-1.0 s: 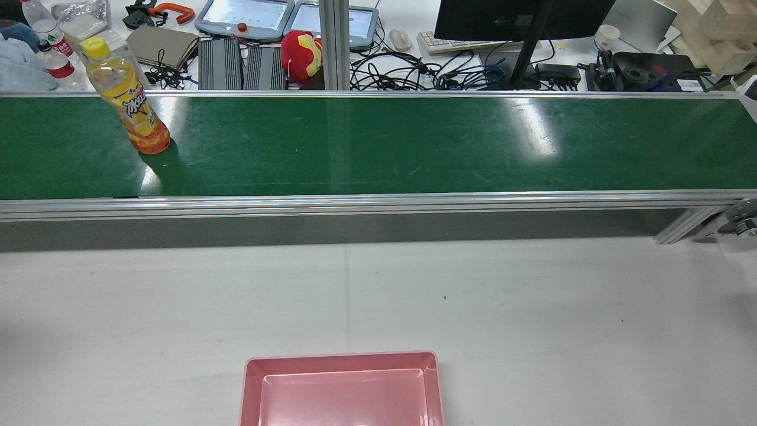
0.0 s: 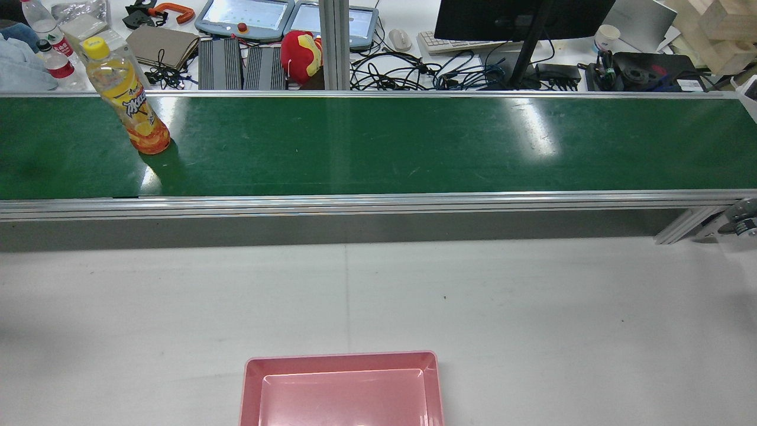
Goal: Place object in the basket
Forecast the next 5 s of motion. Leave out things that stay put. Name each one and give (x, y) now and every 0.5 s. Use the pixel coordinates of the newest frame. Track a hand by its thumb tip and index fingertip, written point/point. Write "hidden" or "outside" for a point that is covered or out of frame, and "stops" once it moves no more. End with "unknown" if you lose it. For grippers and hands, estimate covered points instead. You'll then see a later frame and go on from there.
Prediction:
orange drink bottle with yellow cap: (129, 99) (129, 99) (129, 99) (131, 99) (132, 99) (134, 98) (135, 102) (167, 103) (240, 178) (296, 273) (338, 366)
five-fingered robot hand: outside (30, 127)/(38, 26) (51, 136)/(54, 33) (82, 134)/(88, 36) (112, 133)/(121, 39) (143, 131)/(154, 41) (150, 98)/(155, 78) (183, 101)/(188, 80) (258, 180)/(266, 155) (318, 285)/(331, 252) (347, 385)/(374, 353)

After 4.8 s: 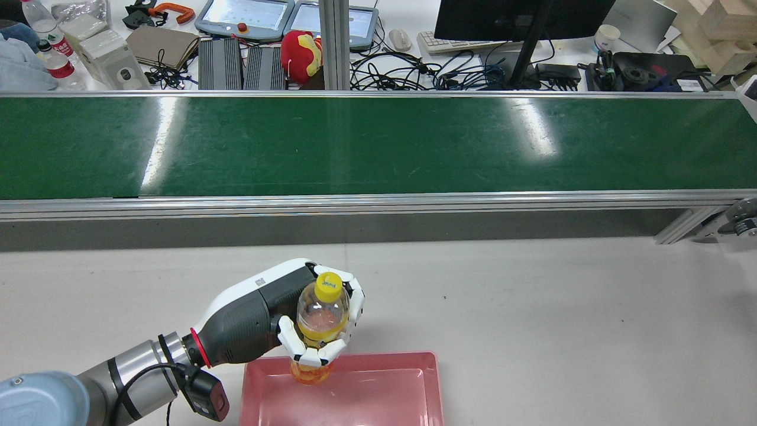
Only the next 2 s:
orange drink bottle with yellow cap: (321, 327) (355, 406) (335, 413) (315, 419) (295, 425)
five-fingered robot hand: (342, 344)/(357, 308) (352, 425)/(390, 399) (334, 425)/(376, 384) (315, 425)/(362, 369) (296, 425)/(348, 354)

